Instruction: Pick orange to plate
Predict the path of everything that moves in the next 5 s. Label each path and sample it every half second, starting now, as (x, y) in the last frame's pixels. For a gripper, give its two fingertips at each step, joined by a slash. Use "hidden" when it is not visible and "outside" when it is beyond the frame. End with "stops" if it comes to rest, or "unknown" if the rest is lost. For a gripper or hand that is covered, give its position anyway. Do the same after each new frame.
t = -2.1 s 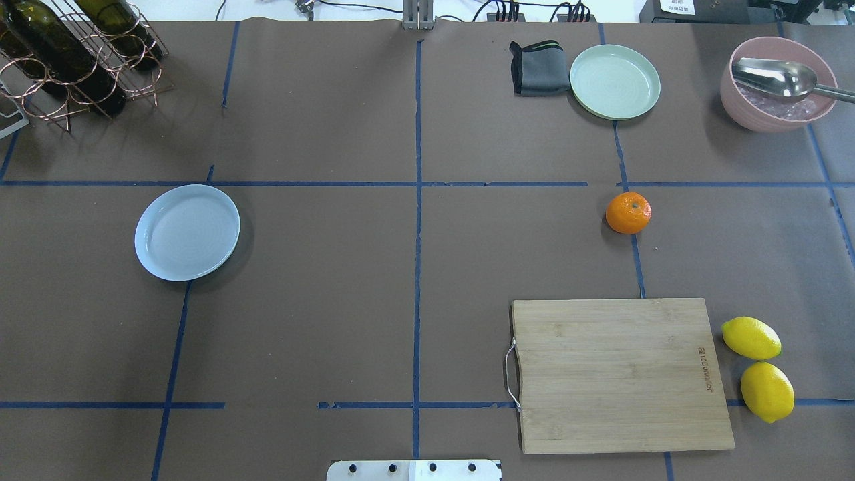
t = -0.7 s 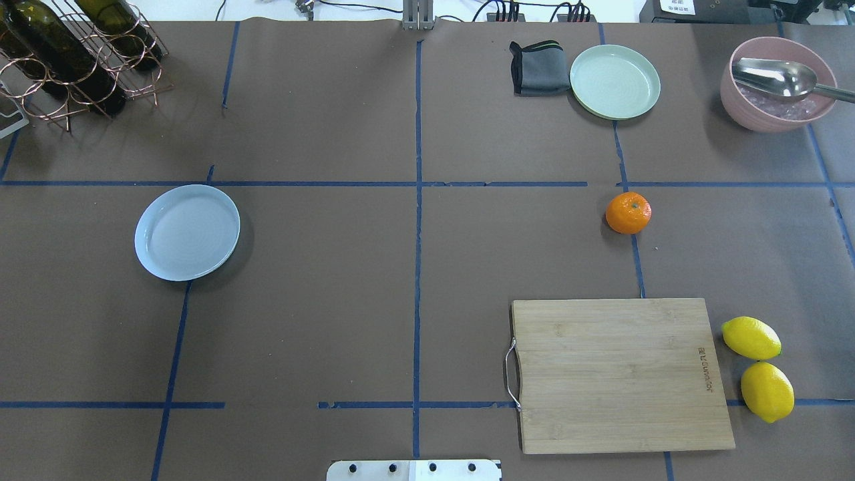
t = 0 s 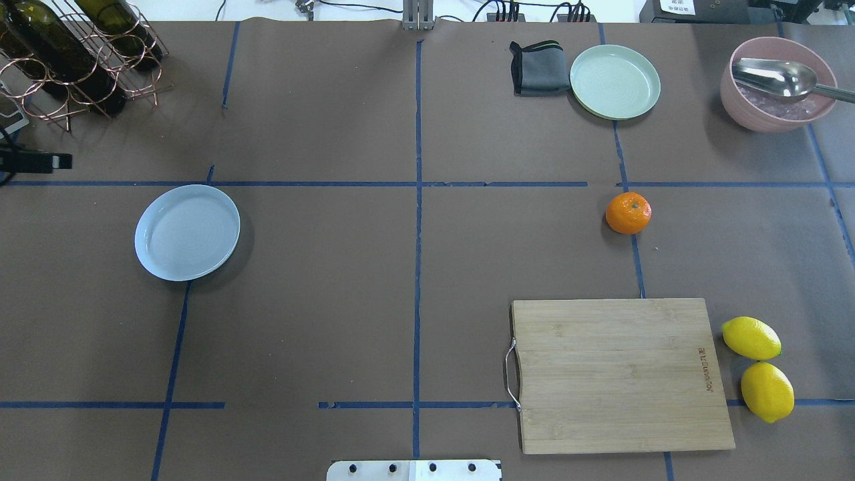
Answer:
light blue plate: (187, 232) (187, 232) (187, 232) (189, 232) (206, 227) (296, 184) (374, 180) (412, 203) (429, 222) stops
robot's left gripper: (17, 146)/(60, 159) (100, 196)/(132, 194) (117, 217)/(147, 215) (133, 228)/(153, 228) (158, 218)/(159, 218) (237, 170)/(238, 170) (348, 190)/(349, 190) (381, 223)/(382, 222) (369, 224)/(386, 220) (265, 173)/(315, 181) (20, 120)/(70, 138)

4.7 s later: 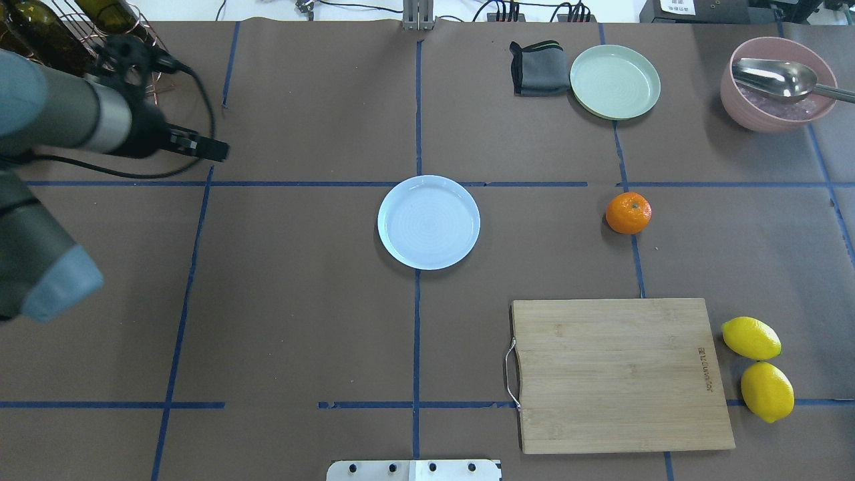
orange: (628, 212) (628, 212) (628, 212) (628, 212) (628, 212) (628, 212) (605, 205) (578, 197) (491, 192) (437, 199) (428, 207)
robot's left gripper: (176, 138)/(226, 153) outside outside outside stops
robot's right gripper: outside (822, 166)/outside (734, 153)/(777, 137) (641, 190)/(687, 174) (612, 212)/(657, 196) (609, 221)/(653, 205) (603, 225)/(642, 210) (559, 206)/(595, 195) (460, 194)/(499, 189) (415, 210)/(453, 208) (407, 214)/(450, 214)

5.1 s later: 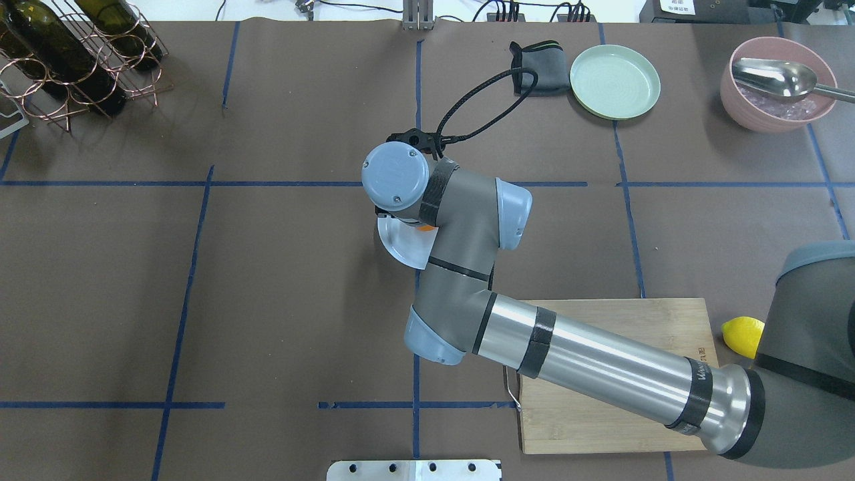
robot's right gripper: (405, 212)/(451, 212) (446, 159)/(497, 154) (608, 91)/(662, 74) (811, 103)/outside outside outside stops

